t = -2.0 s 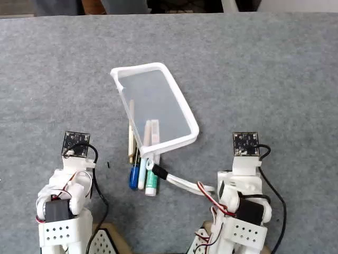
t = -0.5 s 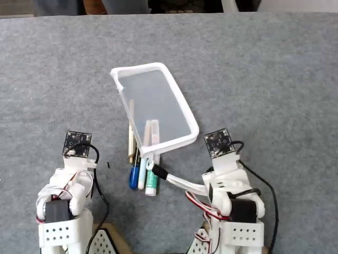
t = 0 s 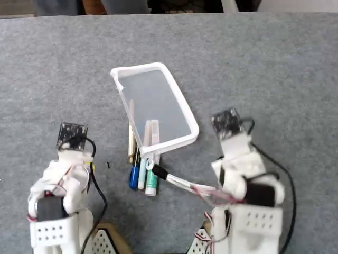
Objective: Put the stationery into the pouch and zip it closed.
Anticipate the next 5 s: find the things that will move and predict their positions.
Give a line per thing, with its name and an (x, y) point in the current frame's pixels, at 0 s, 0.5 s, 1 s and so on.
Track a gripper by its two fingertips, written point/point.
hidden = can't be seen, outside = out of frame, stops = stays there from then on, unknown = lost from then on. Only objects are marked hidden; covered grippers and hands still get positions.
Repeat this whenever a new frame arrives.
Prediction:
translucent white zipper pouch: (155, 108) (155, 108) (155, 108) (155, 108) (155, 108) (161, 104) (159, 109) (153, 114) (150, 115) stops
left gripper: (75, 167)/(93, 165) (77, 170)/(93, 171) (68, 168)/(86, 168) (64, 167)/(83, 167) (64, 167)/(83, 167) (57, 153)/(80, 153) (49, 143)/(79, 139) (63, 144)/(97, 141) (82, 139)/(117, 141) (94, 129)/(126, 132) (101, 125)/(132, 131)
right gripper: (217, 163)/(224, 157) (176, 167)/(193, 155) (159, 171)/(174, 159) (153, 172)/(165, 161) (156, 169)/(161, 165) (159, 151)/(164, 147) (145, 142)/(149, 137) (131, 136)/(135, 132) (129, 130)/(133, 126) (133, 129)/(137, 125) (135, 129)/(138, 126)

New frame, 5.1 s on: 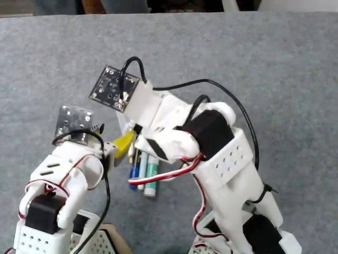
translucent white zipper pouch: (149, 114) (148, 113) (145, 121) (147, 127) (150, 128) (150, 131) (148, 129) (151, 122) stops
left gripper: (102, 124)/(133, 131) (108, 123)/(112, 124) (103, 127)/(107, 127) (101, 129)/(105, 130) (101, 130)/(105, 131) (101, 130)/(105, 131) (104, 123)/(108, 124) (109, 113)/(114, 114) (109, 113)/(114, 114) (109, 113)/(114, 114) (107, 112)/(120, 115)
right gripper: (135, 130)/(138, 126) (134, 129)/(138, 125) (140, 134)/(144, 130) (167, 149)/(170, 144) (190, 150)/(194, 146) (194, 156)/(206, 146) (182, 163)/(220, 130) (167, 159)/(203, 119) (158, 145)/(192, 111) (163, 142)/(183, 123) (168, 143)/(174, 138)

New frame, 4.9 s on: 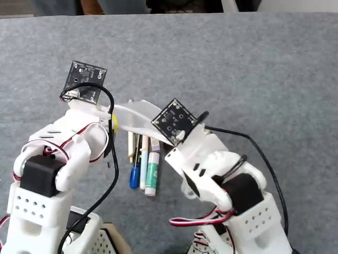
translucent white zipper pouch: (151, 123) (151, 123) (157, 126) (163, 128) (167, 130) (166, 132) (164, 134) (163, 135) (161, 137) (159, 137) (153, 136)
left gripper: (110, 113)/(114, 114) (95, 108)/(142, 115) (88, 114)/(137, 122) (82, 120)/(133, 129) (79, 123)/(130, 133) (86, 119)/(133, 128) (93, 114)/(136, 122) (102, 113)/(143, 124) (110, 116)/(148, 130) (124, 123)/(139, 130) (122, 126)/(127, 129)
right gripper: (167, 143)/(173, 137) (170, 146)/(175, 140) (177, 149)/(183, 143) (185, 152)/(190, 146) (190, 155)/(195, 149) (187, 157)/(191, 152) (183, 160)/(188, 155) (182, 160)/(187, 155) (182, 161)/(187, 155) (180, 161)/(185, 156) (183, 158)/(195, 148)

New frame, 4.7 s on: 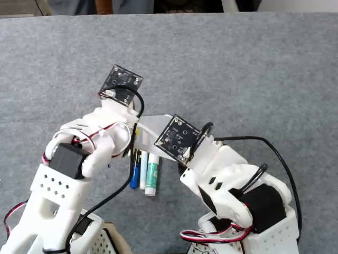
translucent white zipper pouch: (157, 137) (149, 135) (142, 134) (134, 132) (113, 136) (92, 139) (76, 140) (70, 140) stops
lilac pencil lead case: (155, 139) (155, 139) (155, 139) (155, 139) (154, 139) (154, 139) (154, 139) (155, 138) (159, 135) (160, 136) (162, 140)
left gripper: (130, 126)/(135, 129) (117, 126)/(122, 128) (104, 125)/(109, 128) (91, 125)/(96, 127) (74, 135)/(79, 136) (57, 145)/(62, 145) (44, 150)/(50, 150) (40, 150)/(45, 149) stops
right gripper: (179, 161)/(184, 156) (185, 156)/(203, 143) (191, 151)/(223, 130) (198, 146)/(242, 117) (185, 144)/(220, 122) (173, 141)/(197, 126) (158, 141)/(175, 130) (146, 138)/(161, 130) (151, 129)/(164, 123) (152, 129)/(164, 124) (153, 130)/(163, 125)

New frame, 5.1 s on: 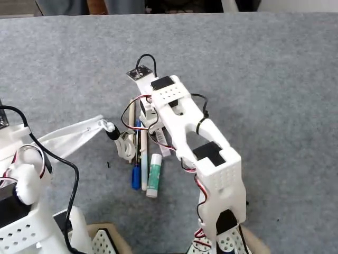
translucent white zipper pouch: (70, 140) (70, 140) (66, 138) (65, 138) (77, 137) (89, 137) (111, 137) (121, 133) stops
beige pen: (131, 131) (131, 131) (131, 131) hidden hidden (131, 131) (136, 132) (139, 132) stops
lilac pencil lead case: (162, 141) (161, 126) hidden (82, 113) (89, 115) (96, 117) (115, 119) (120, 113) (117, 111) (122, 117) (129, 181)
left gripper: (40, 150)/(45, 149) (40, 150)/(45, 149) (35, 144)/(40, 143) (35, 144)/(40, 143) (47, 140)/(52, 140) (59, 136)/(64, 136) (77, 132)/(83, 132) (84, 127)/(90, 128) stops
right gripper: (154, 130)/(162, 125) (151, 114)/(160, 111) (121, 101)/(131, 94) (69, 95)/(82, 84) (77, 93)/(90, 85) (85, 92)/(97, 85) (103, 96)/(115, 90) (105, 92)/(116, 83) (101, 88)/(112, 81) (107, 96)/(117, 90) (106, 121)/(118, 111)

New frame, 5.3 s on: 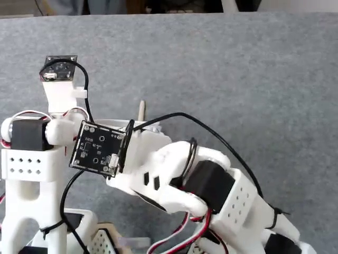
translucent white zipper pouch: (121, 132) (99, 124) (80, 118) (72, 117) (72, 117) (72, 117) (72, 117) (73, 117) (77, 118) (85, 123) (95, 129)
pastel pink and blue pen: hidden (148, 156) (148, 156) (148, 156) (148, 156) (148, 156) (151, 155) (157, 151) (161, 144) (147, 127) (129, 106)
lilac pencil lead case: (133, 242) (128, 222) stops
green and white glue stick: hidden (155, 176) (155, 176) (155, 176) (155, 176) (155, 176) (160, 176) (171, 175) (180, 174) stops
left gripper: (83, 125)/(88, 126) (62, 120)/(68, 120) (44, 117)/(50, 116) (37, 119)/(42, 118) (37, 119)/(42, 118) (37, 119)/(42, 118) (37, 119)/(42, 118) (38, 119)/(44, 118) (42, 119)/(47, 118) (49, 122)/(55, 122) (58, 127)/(63, 127)
right gripper: (101, 143)/(115, 128) (150, 143)/(166, 126) (164, 136)/(181, 121) (149, 128)/(165, 120) (143, 117)/(160, 111) (143, 128)/(158, 121) (145, 128)/(157, 124) (147, 125)/(156, 122) (148, 117)/(157, 113) (133, 96)/(143, 91) (114, 72)/(126, 65)

